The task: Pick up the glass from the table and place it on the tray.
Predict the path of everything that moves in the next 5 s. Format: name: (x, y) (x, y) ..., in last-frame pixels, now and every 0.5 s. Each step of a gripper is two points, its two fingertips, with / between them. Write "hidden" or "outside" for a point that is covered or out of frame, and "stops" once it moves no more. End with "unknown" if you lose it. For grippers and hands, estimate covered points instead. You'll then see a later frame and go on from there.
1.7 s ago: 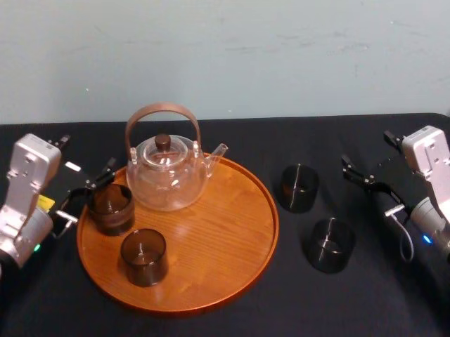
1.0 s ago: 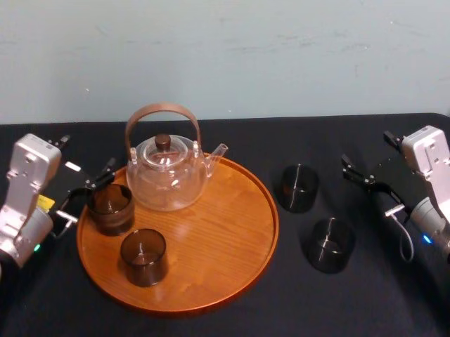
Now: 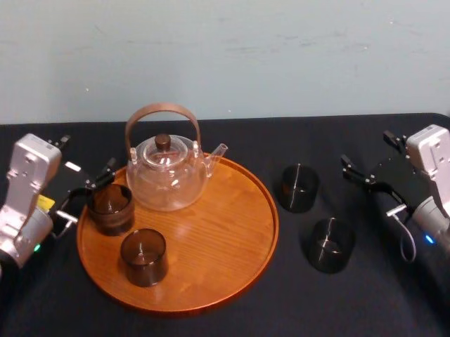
robot's right gripper: (346, 154)/(386, 133) (352, 153)/(393, 134) (361, 177)/(401, 157) (362, 222)/(397, 196) (356, 252)/(386, 222) (348, 259)/(377, 229) (333, 263)/(360, 232) (328, 257)/(353, 226) (318, 253)/(343, 222) (314, 250)/(338, 219) (315, 249)/(337, 220)

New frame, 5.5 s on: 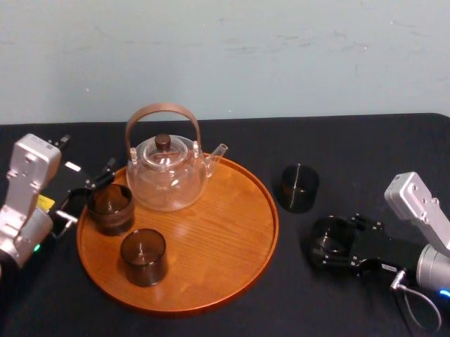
dark tinted glass: (331, 242) (329, 230) (303, 206) (263, 201) (233, 217) (224, 237) (224, 247) (223, 250) stops
robot's right gripper: (315, 249)/(338, 220) (315, 237)/(338, 208) (286, 209)/(308, 178) (244, 208)/(265, 175) (215, 228)/(234, 193) (209, 250)/(226, 214) (208, 257)/(225, 222) (209, 260)/(226, 225) (208, 261)/(227, 223) (208, 261)/(227, 223) (232, 257)/(250, 218)

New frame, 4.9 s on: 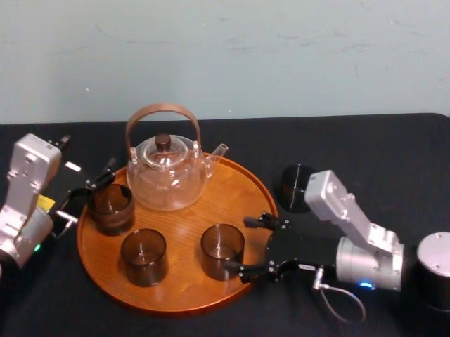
robot's right gripper: (226, 260)/(244, 221) (256, 246)/(276, 207) (292, 221)/(318, 189) (305, 206)/(335, 181) (300, 200)/(330, 177) (293, 195)/(323, 173) (287, 191)/(317, 171) (283, 189)/(312, 170) (280, 190)/(309, 170) (281, 189)/(308, 171) (283, 186)/(310, 168)

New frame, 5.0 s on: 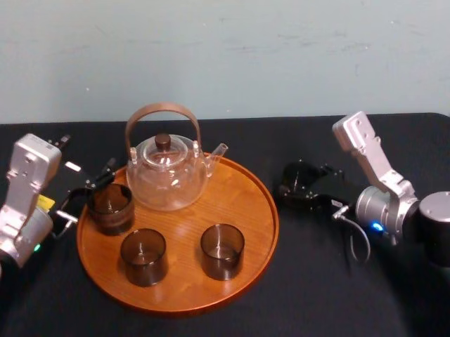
dark tinted glass: (299, 185) (298, 158) (279, 152) (251, 166) (242, 183) (243, 189) (243, 195) (242, 197) stops
robot's right gripper: (283, 186)/(310, 168) (284, 156)/(312, 137) (262, 155)/(288, 132) (233, 173)/(256, 147) (226, 190)/(248, 163) (227, 195)/(248, 169) (227, 201)/(248, 175) (227, 203)/(248, 178) (227, 204)/(249, 177) (227, 205)/(250, 177) (236, 203)/(258, 174)

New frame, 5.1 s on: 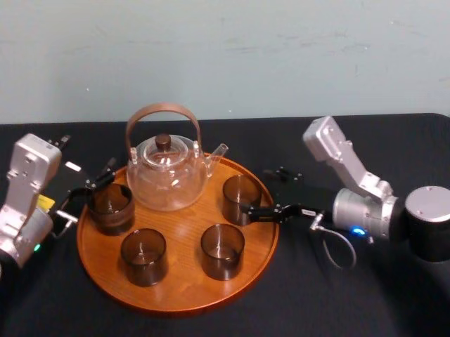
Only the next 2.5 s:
robot's right gripper: (242, 202)/(265, 174) (270, 203)/(294, 174) (302, 179)/(332, 153) (315, 150)/(352, 134) (315, 158)/(353, 144) (315, 157)/(352, 143)

